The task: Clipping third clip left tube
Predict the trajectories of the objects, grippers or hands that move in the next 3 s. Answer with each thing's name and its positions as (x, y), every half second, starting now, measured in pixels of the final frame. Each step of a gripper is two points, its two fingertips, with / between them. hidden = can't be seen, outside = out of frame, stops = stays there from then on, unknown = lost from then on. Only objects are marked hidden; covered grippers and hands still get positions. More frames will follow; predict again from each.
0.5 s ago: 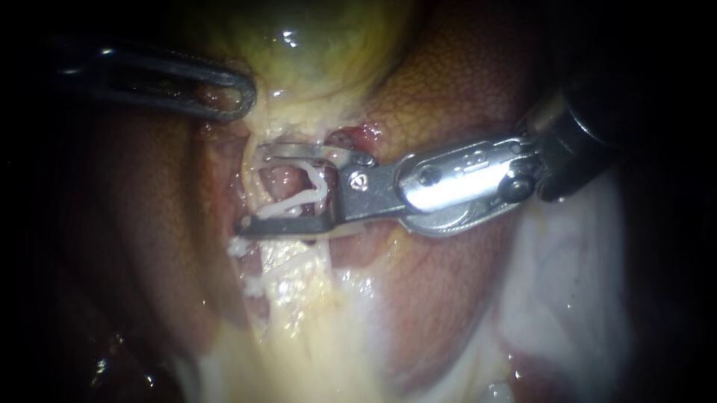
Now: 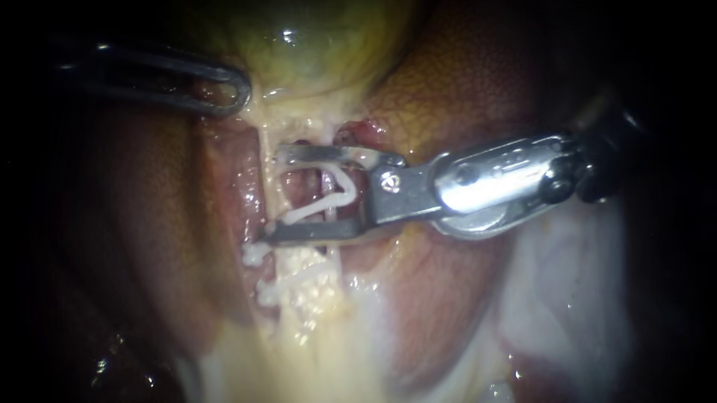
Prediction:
white plastic clip: (316, 190) (329, 184) (342, 178) (335, 172) (298, 187) (277, 181) (272, 158)
right gripper: (279, 153)/(260, 235) (293, 153)/(280, 226) (307, 152)/(301, 216) (300, 149)/(294, 205) (258, 163)/(259, 221) (229, 156)/(237, 214) (219, 147)/(223, 185)

